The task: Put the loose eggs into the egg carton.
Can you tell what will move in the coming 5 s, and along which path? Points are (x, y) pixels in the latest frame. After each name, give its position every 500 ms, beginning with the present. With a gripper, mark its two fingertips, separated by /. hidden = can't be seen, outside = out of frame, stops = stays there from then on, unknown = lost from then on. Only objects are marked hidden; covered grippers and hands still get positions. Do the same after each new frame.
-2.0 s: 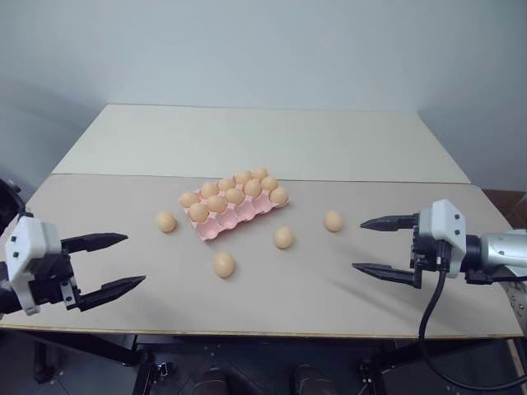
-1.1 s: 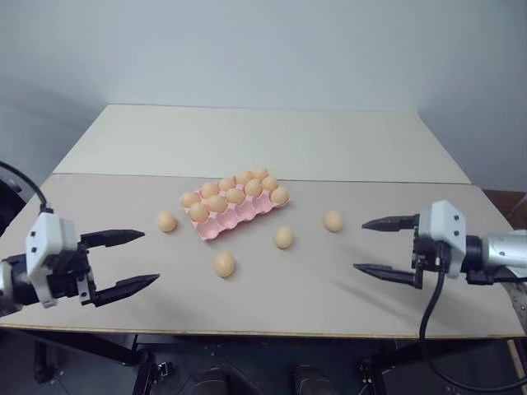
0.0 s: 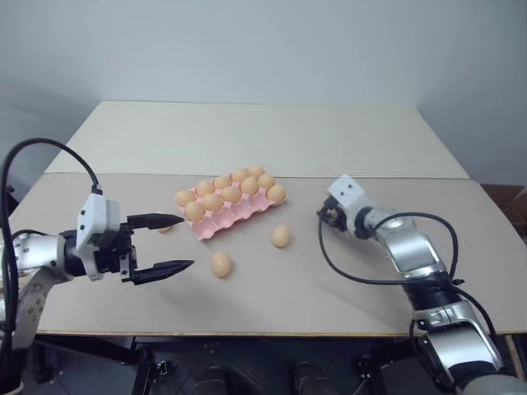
brown egg: (331, 214) (263, 199) (259, 201) stops
brown egg: (280, 236) (280, 236) (280, 236) (280, 236) (280, 236) (280, 236) (269, 228) (255, 218) (241, 207) stops
left gripper: (185, 220)/(195, 262) (162, 187)/(184, 222) (159, 188)/(182, 222) (143, 229)/(156, 266) (139, 230)/(153, 269) (166, 224)/(177, 266) (164, 223)/(178, 264) (160, 221)/(175, 263) (156, 220)/(173, 261) (137, 224)/(153, 262) (138, 230)/(152, 269)
right gripper: (333, 202)/(317, 213) (266, 189)/(249, 199) (256, 171)/(236, 184) (334, 217)/(324, 255) (347, 225)/(343, 267) (282, 221)/(275, 254) (266, 207)/(256, 238) (254, 187)/(240, 218) (241, 167)/(225, 198) (339, 199)/(327, 234) (352, 217)/(345, 253)

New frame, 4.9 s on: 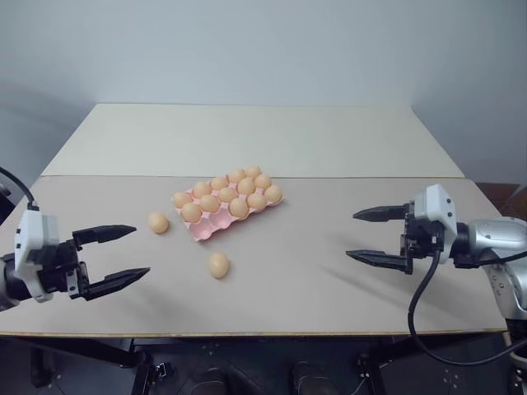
brown egg: (219, 264) (219, 264) (222, 262) (224, 257) (225, 240) (225, 223) (227, 216) stops
brown egg: (158, 222) (158, 222) (162, 221) (165, 220) hidden hidden (166, 219) (166, 219) (166, 220) (167, 212) (172, 194)
left gripper: (137, 229)/(151, 268) (142, 233)/(155, 272) (199, 241)/(207, 279) (231, 244)/(236, 274) (226, 218)/(237, 248) (222, 192)/(238, 222) (169, 203)/(186, 237) (130, 224)/(147, 259) (142, 213)/(164, 238) (164, 199)/(186, 214) (178, 183)/(193, 199)
right gripper: (352, 216)/(345, 253) (349, 217)/(343, 253) (343, 216)/(336, 254) (339, 215)/(331, 255) (337, 213)/(329, 252) (335, 210)/(326, 250) (335, 212)/(327, 253) (337, 216)/(331, 257) (337, 216)/(331, 258) (336, 214)/(329, 256) (337, 210)/(329, 255)

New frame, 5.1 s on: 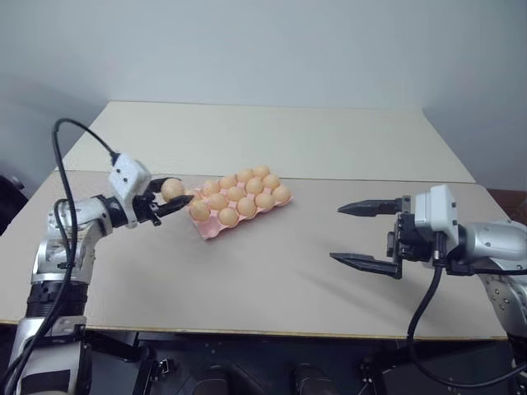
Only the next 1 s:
brown egg: (173, 190) (189, 210) (202, 226)
left gripper: (181, 179)/(194, 196) (184, 182)/(199, 207) (170, 193)/(186, 226)

